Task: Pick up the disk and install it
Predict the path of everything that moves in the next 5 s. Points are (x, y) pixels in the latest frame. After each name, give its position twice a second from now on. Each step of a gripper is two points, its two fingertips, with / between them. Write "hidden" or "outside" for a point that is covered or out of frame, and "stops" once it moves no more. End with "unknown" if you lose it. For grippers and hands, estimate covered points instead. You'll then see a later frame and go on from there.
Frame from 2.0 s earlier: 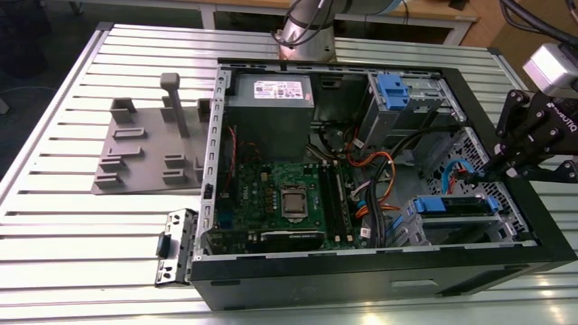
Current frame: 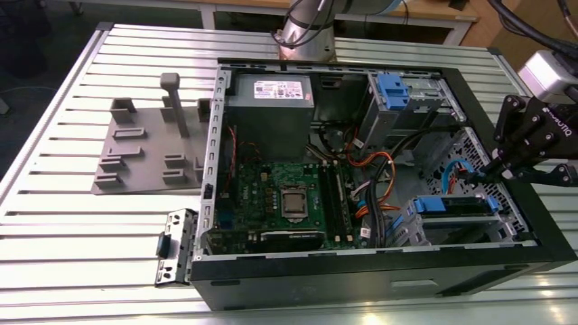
gripper: (491, 175)/(494, 179) (491, 175)/(494, 179) (490, 179)/(492, 183) (488, 185)/(490, 190) (486, 188)/(489, 193) (485, 190)/(487, 195) (484, 192)/(486, 196) (482, 193)/(485, 198) (480, 195)/(483, 199) stops

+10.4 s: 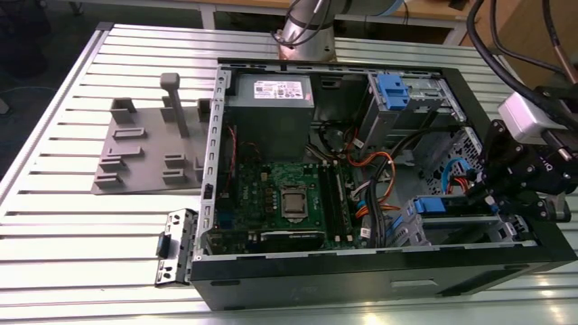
gripper: (476, 199)/(478, 203) (475, 196)/(479, 206) (479, 193)/(483, 203) (480, 192)/(484, 201) (487, 196)/(487, 197) (493, 193)/(493, 194) (499, 188)/(499, 188) (499, 188)/(499, 188) (505, 188)/(505, 189) (507, 188)/(507, 189) (508, 186)/(510, 191)

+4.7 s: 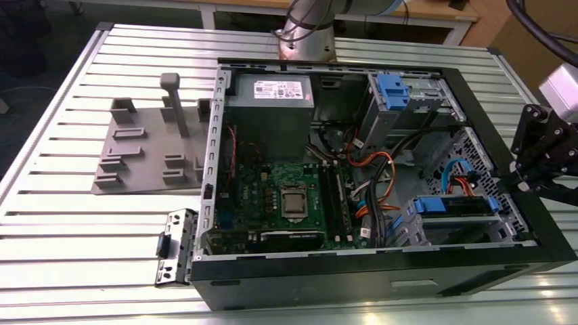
gripper: (508, 188)/(508, 188) (507, 181)/(514, 195) (507, 175)/(520, 202) (499, 175)/(512, 202) (494, 169)/(506, 195) (489, 164)/(502, 190) (482, 164)/(494, 190) (477, 164)/(489, 190) (476, 168)/(488, 194) (476, 168)/(487, 194) (477, 173)/(484, 190)

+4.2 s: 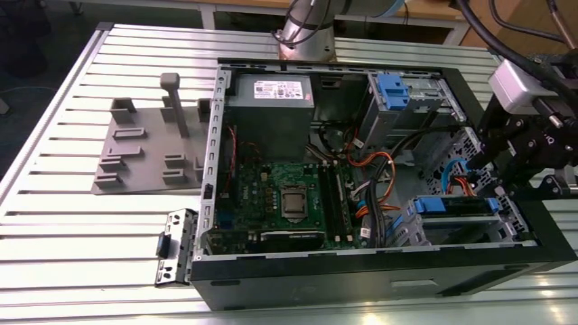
gripper: (476, 168)/(488, 194) (476, 168)/(487, 194) (478, 175)/(483, 188) (479, 179)/(481, 183) (478, 180)/(480, 185) (476, 186)/(478, 190) (474, 189)/(476, 193) (472, 188)/(474, 193) (471, 191)/(473, 195) stops

